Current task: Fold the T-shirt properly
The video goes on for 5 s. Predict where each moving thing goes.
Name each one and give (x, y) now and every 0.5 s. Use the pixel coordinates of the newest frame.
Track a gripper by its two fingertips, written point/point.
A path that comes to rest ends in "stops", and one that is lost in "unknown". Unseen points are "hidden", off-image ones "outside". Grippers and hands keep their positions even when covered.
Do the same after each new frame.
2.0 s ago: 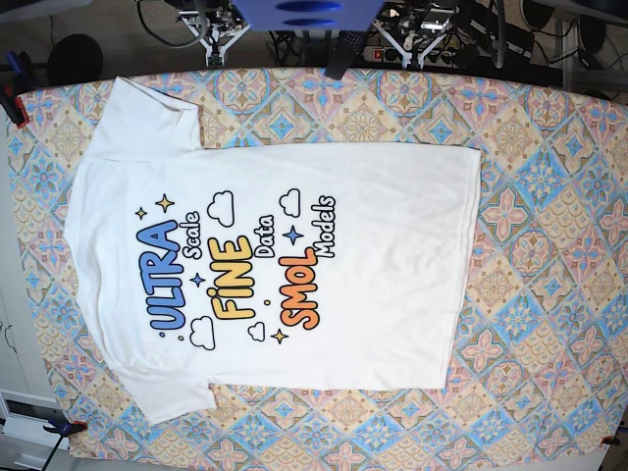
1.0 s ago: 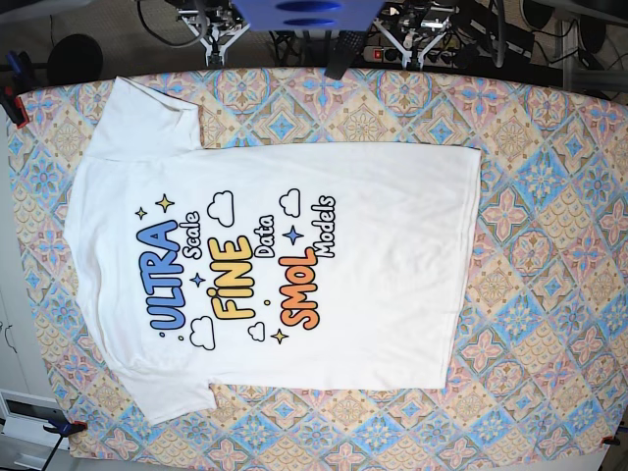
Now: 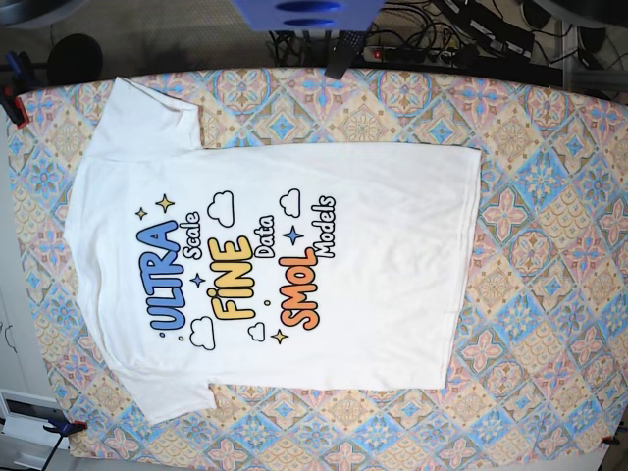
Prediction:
white printed T-shirt: (263, 259) (263, 259) (263, 259) (263, 259) (263, 259) (263, 259) (266, 254) (284, 243) stops
robot's left gripper: outside (473, 28)/(471, 27) (461, 91)/(450, 90) (470, 136)/(456, 142) (464, 143)/(453, 151) (446, 162)/(439, 167) (435, 134)/(434, 135) (472, 135)/(471, 135) stops
robot's right gripper: outside (95, 2)/(93, 2) (93, 65)/(92, 65) (119, 83)/(118, 83) (119, 85)/(118, 84) (118, 85)/(117, 84) (108, 88)/(93, 82) (116, 112)/(101, 105) (128, 94)/(106, 82) (149, 83)/(129, 71) (166, 76)/(148, 68)

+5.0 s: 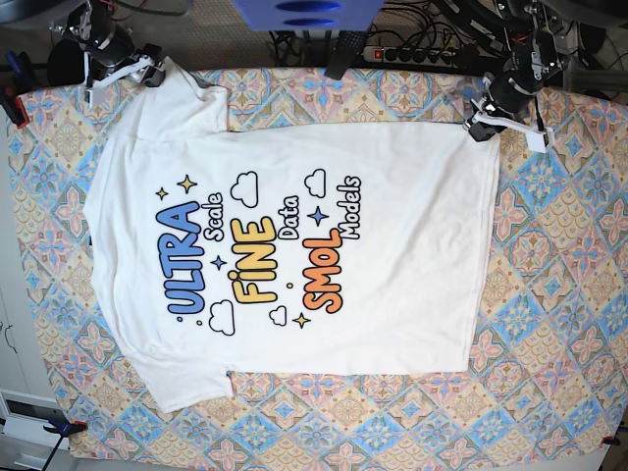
white printed T-shirt: (285, 242) (285, 243) (283, 235) (280, 221) (278, 225) (277, 235) (275, 244) (275, 251) stops
robot's left gripper: (472, 134)/(471, 135) (472, 134)/(471, 135) (472, 133)/(471, 134) (470, 102)/(469, 103) (470, 87)/(469, 88) (475, 129)/(474, 130) (478, 190)/(477, 191) (475, 210)/(474, 211) (473, 212)/(473, 213) (490, 201)/(465, 219) (483, 148)/(460, 166)
robot's right gripper: (166, 76)/(148, 68) (173, 76)/(171, 76) (133, 73)/(131, 73) (110, 55)/(109, 55) (97, 54)/(95, 54) (95, 88)/(93, 88) (91, 158)/(89, 158) (123, 206)/(121, 206) (134, 244)/(132, 243) (125, 238)/(108, 236) (118, 173)/(101, 172)

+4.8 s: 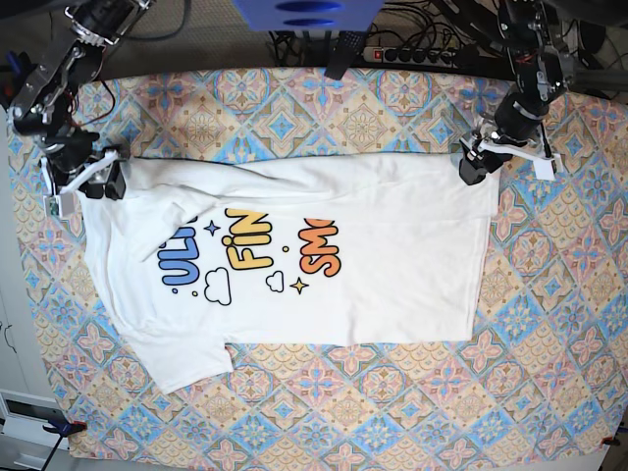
white printed T-shirt: (276, 254) (276, 254) (276, 253) (277, 253) (280, 252) (279, 245) (290, 225) (304, 212) (311, 206) stops
robot's left gripper: (489, 164)/(463, 180) (477, 164)/(456, 184) (460, 176)/(459, 176) (461, 171)/(460, 172) (464, 170)/(464, 171) (467, 166)/(466, 167) (484, 140)/(483, 141) (491, 118)/(490, 119) (497, 119)/(496, 119) stops
robot's right gripper: (124, 187)/(106, 186) (120, 166)/(103, 165) (124, 144)/(106, 140) (144, 162)/(124, 152) (134, 191)/(116, 179) (105, 170)/(104, 170) (84, 124)/(84, 123) (76, 109)/(72, 107) (100, 140)/(95, 139) (108, 151)/(95, 150) (119, 128)/(102, 126)

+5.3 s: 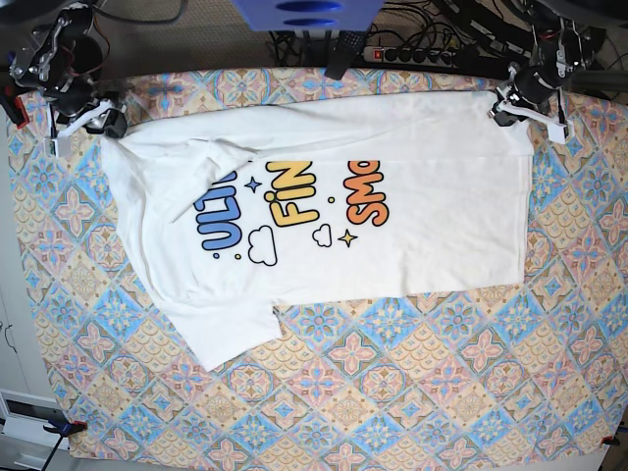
white printed T-shirt: (311, 206) (311, 206) (311, 206) (303, 198) (295, 188) (285, 182) (278, 180) stops
robot's left gripper: (496, 121)/(495, 122) (493, 124)/(492, 125) (491, 124)/(490, 125) (490, 121)/(489, 122) (488, 102)/(487, 102) (497, 96)/(483, 104) (511, 103)/(495, 110) (537, 119)/(523, 128) (550, 198)/(535, 206) (513, 252)/(497, 259) (479, 256)/(463, 264)
robot's right gripper: (129, 120)/(111, 117) (135, 124)/(114, 118) (134, 148)/(122, 143) (109, 112)/(108, 111) (108, 101)/(106, 100) (88, 94)/(78, 89) (88, 96)/(76, 91) (77, 97)/(54, 83) (82, 146)/(61, 140) (107, 164)/(92, 164) (107, 180)/(91, 179)

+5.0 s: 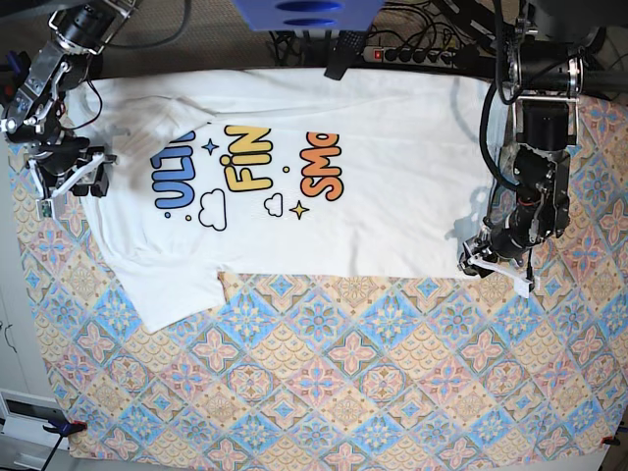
robot's left gripper: (478, 257)/(462, 265) (482, 254)/(465, 261) (488, 256)/(470, 264) (476, 253)/(459, 259) (495, 252)/(478, 260) (473, 250)/(456, 257) (458, 250)/(456, 250) (478, 238)/(477, 239) (483, 233)/(482, 233) stops
robot's right gripper: (107, 180)/(91, 179) (107, 178)/(91, 177) (106, 186)/(90, 185) (106, 187)/(90, 186) (104, 188)/(88, 188) (96, 201)/(79, 202) (95, 203)/(78, 204) (116, 232)/(100, 235) (122, 247)/(108, 248) (125, 263)/(110, 264) (145, 251)/(131, 253)

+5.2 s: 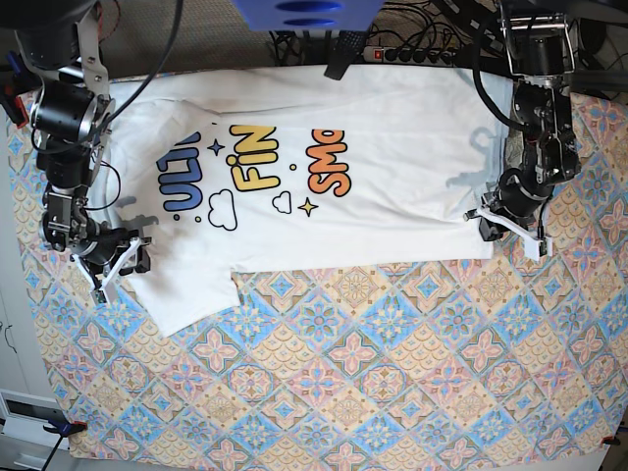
white printed T-shirt: (287, 177) (287, 177) (287, 177) (287, 177) (287, 177) (287, 177) (287, 175) (285, 171) (285, 164) (285, 153) (285, 145)
robot's left gripper: (483, 234)/(482, 234) (483, 233)/(482, 234) (483, 233)/(482, 234) (483, 234)/(482, 234) (482, 229)/(481, 229) (482, 229)/(481, 229) (482, 229)/(481, 229) (483, 229)/(481, 229) (493, 225)/(492, 226) (501, 195)/(499, 195) (499, 168)/(497, 168)
robot's right gripper: (147, 255)/(133, 257) (123, 267)/(108, 267) (137, 256)/(123, 258) (139, 255)/(125, 256) (124, 259)/(110, 258) (127, 245)/(113, 244) (127, 239)/(126, 239) (116, 229)/(115, 230) (88, 231)/(86, 232) (89, 212)/(87, 213) (92, 194)/(90, 194)

